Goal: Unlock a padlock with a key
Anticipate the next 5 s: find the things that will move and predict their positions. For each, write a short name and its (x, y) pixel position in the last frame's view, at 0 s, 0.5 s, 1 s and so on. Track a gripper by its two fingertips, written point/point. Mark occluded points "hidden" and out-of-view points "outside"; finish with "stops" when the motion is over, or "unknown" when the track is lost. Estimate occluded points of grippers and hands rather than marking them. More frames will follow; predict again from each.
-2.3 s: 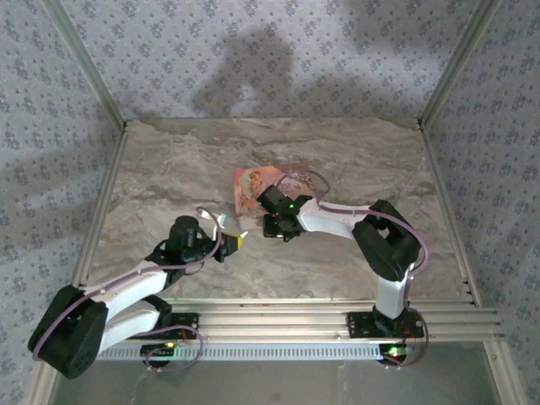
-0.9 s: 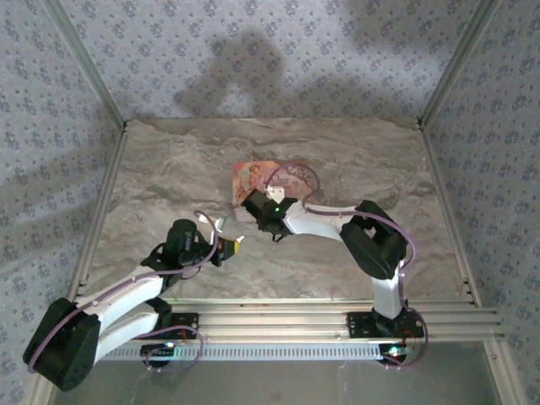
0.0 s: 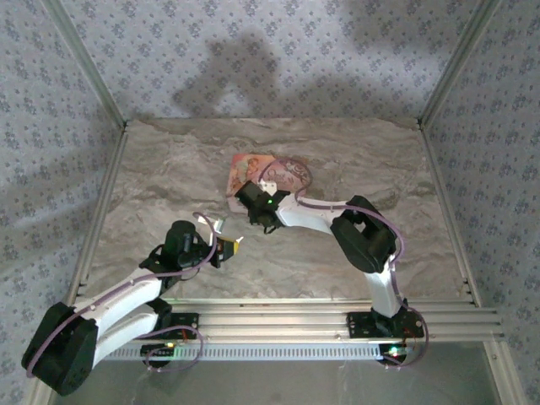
small silver key: (239, 240) (240, 234) (248, 222) (254, 215) (258, 212) stops
robot's left gripper: (238, 244)/(238, 244) (240, 237)/(240, 237) (248, 223)/(248, 223) (255, 213)/(255, 213) (257, 213)/(257, 213) (259, 211)/(259, 211) (260, 209)/(260, 209) (261, 209)/(261, 209) (263, 208)/(263, 208) (262, 212)/(262, 212) (260, 215)/(260, 215)
robot's right gripper: (260, 215)/(266, 215) (261, 205)/(266, 206) (263, 200)/(267, 202) (265, 202)/(269, 204) (264, 201)/(268, 203) (264, 200)/(268, 203) (264, 201)/(267, 203) (264, 201)/(267, 203) (262, 201)/(266, 203) (261, 205)/(265, 207) (261, 208)/(264, 210)

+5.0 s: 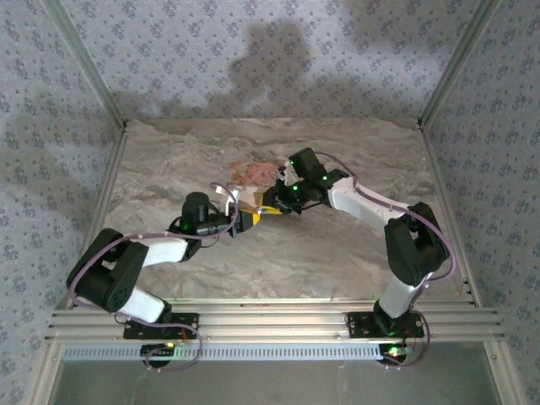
small blue padlock: (262, 211) (265, 212) (263, 215) (263, 216) (261, 219) (263, 224) (264, 229) stops
small silver key: (259, 213) (262, 215) (260, 218) (259, 218) (258, 221) (259, 226) (260, 231) stops
robot's left gripper: (260, 215)/(260, 215) (263, 218)/(263, 218) (261, 220)/(261, 220) (261, 222)/(261, 222) (258, 219)/(258, 219) (263, 220)/(263, 220) (262, 233)/(262, 233) stops
robot's right gripper: (261, 208)/(264, 210) (262, 209)/(265, 211) (261, 212)/(264, 213) (260, 215)/(263, 216) (257, 215)/(261, 216) (260, 215)/(263, 216) (257, 227)/(264, 229) (256, 230)/(272, 236) (262, 227)/(276, 233) (263, 222)/(275, 228) (266, 225)/(267, 225)

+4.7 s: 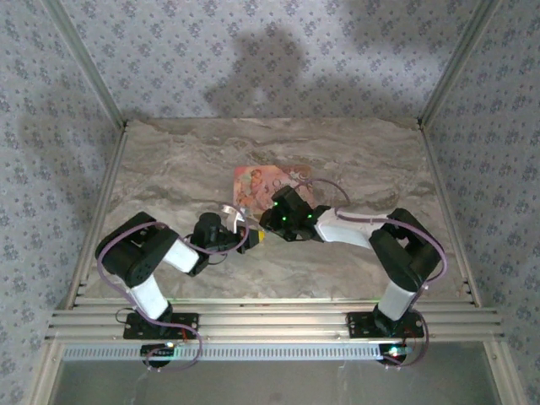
pink printed box: (273, 197) (271, 196) (268, 197) (271, 197) (273, 197) (273, 197) (273, 199) (274, 200) (278, 201) (283, 201) (289, 199)
small blue padlock: (267, 230) (266, 230) (263, 231) (264, 230) (265, 229) (266, 227) (267, 229) (271, 229) (279, 229) (287, 228) (294, 226)
small silver key: (262, 233) (262, 235) (258, 236) (258, 235) (258, 233) (257, 231) (258, 232) (261, 230) (270, 230) (278, 230) (287, 229)
robot's left gripper: (265, 233)/(265, 233) (264, 236)/(264, 236) (261, 238)/(261, 238) (262, 236)/(262, 236) (259, 233)/(259, 233) (259, 232)/(259, 232) (259, 232)/(259, 232) (262, 230)/(262, 230) (271, 229)/(271, 229) (280, 228)/(280, 228) (288, 229)/(288, 229)
robot's right gripper: (263, 224)/(272, 229) (267, 227)/(267, 227) (260, 226)/(268, 230) (263, 225)/(277, 233) (263, 218)/(278, 225) (276, 210)/(290, 216) (287, 221)/(300, 225) (287, 226)/(300, 230) (288, 225)/(301, 229) (295, 223)/(307, 228) (298, 217)/(309, 222)

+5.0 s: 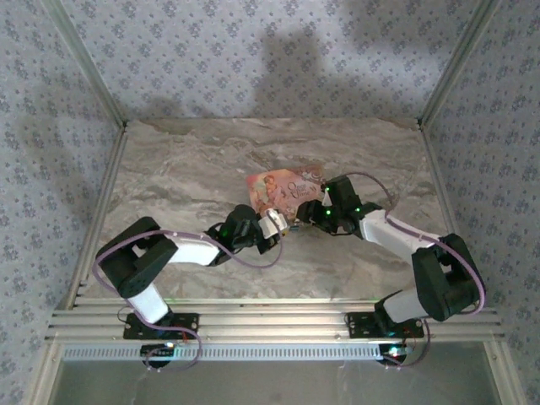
small blue padlock: (294, 226) (301, 226) (291, 223) (266, 225) (237, 233) (214, 239) stops
small silver key: (287, 229) (293, 227) (282, 224) (256, 227) (228, 233) (205, 239) stops
robot's left gripper: (288, 229)/(288, 229) (295, 227)/(295, 227) (293, 224)/(293, 224) (219, 215)/(219, 215) (194, 229)/(204, 228) (179, 205)/(205, 201) (154, 207)/(183, 203) (158, 196)/(186, 194) (166, 190)/(193, 190) (161, 189)/(189, 189) (158, 193)/(185, 192)
robot's right gripper: (298, 217)/(309, 222) (298, 216)/(312, 222) (309, 206)/(324, 212) (301, 212)/(317, 217) (293, 214)/(312, 216) (334, 196)/(365, 202) (354, 197)/(386, 198) (361, 193)/(391, 195) (366, 195)/(395, 198) stops

